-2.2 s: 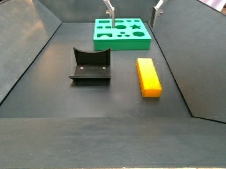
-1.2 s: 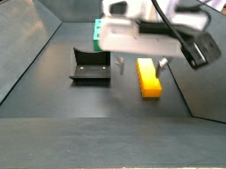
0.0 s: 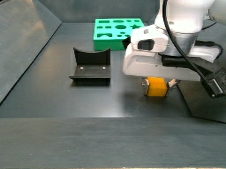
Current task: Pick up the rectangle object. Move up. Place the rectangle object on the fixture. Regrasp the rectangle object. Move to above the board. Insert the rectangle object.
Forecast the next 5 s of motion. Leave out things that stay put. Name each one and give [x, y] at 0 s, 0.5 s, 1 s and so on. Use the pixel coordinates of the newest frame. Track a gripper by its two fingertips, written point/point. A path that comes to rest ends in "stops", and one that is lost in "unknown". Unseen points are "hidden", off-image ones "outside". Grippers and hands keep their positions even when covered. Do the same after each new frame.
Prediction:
yellow rectangular block: [153, 77] [153, 77] [155, 79] [157, 72] [160, 62] [165, 46] [173, 28] [153, 20] [133, 12] [119, 10] [107, 9]
gripper: [149, 93]/[161, 94] [148, 94]/[161, 95] [150, 96]/[163, 97] [153, 91]/[166, 92] [156, 80]/[170, 81] [160, 64]/[176, 65] [167, 43]/[185, 44] [147, 31]/[162, 31] [127, 24]/[140, 24] [112, 23]/[125, 24] [99, 21]/[113, 22]

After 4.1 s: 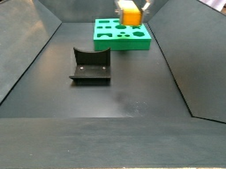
yellow rectangular block: [129, 10] [117, 9] [105, 8] hidden hidden hidden [91, 53] stops
gripper: [124, 23]/[136, 24] [110, 23]/[122, 24] [97, 22]/[111, 22] [83, 22]/[98, 22] [85, 40]/[98, 40] [86, 61]/[98, 61] [86, 72]/[97, 72] [77, 66]/[102, 67] [73, 49]/[101, 49] [70, 29]/[99, 29] outside

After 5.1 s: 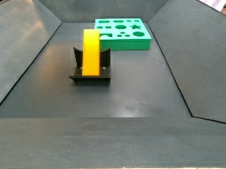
yellow rectangular block: [91, 53] [91, 53] [91, 53] [91, 53] [91, 53] [91, 53] [91, 53] [91, 53] [91, 50] [87, 38] [82, 18]
gripper: outside outside outside outside outside outside [76, 12]/[105, 10] [78, 33]/[104, 31] [86, 42]/[98, 42] [82, 27]/[94, 27] [76, 5]/[90, 5]

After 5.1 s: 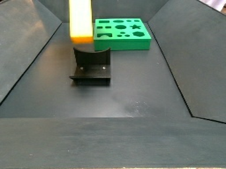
yellow rectangular block: [81, 14] [92, 8] [103, 3] hidden hidden hidden [118, 1] [115, 2] [109, 5] [106, 6] [104, 4]

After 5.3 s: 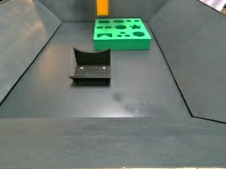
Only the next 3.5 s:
yellow rectangular block: [102, 4] [102, 5] [102, 6] [103, 7] [104, 7] [104, 9] [104, 10] [103, 11]

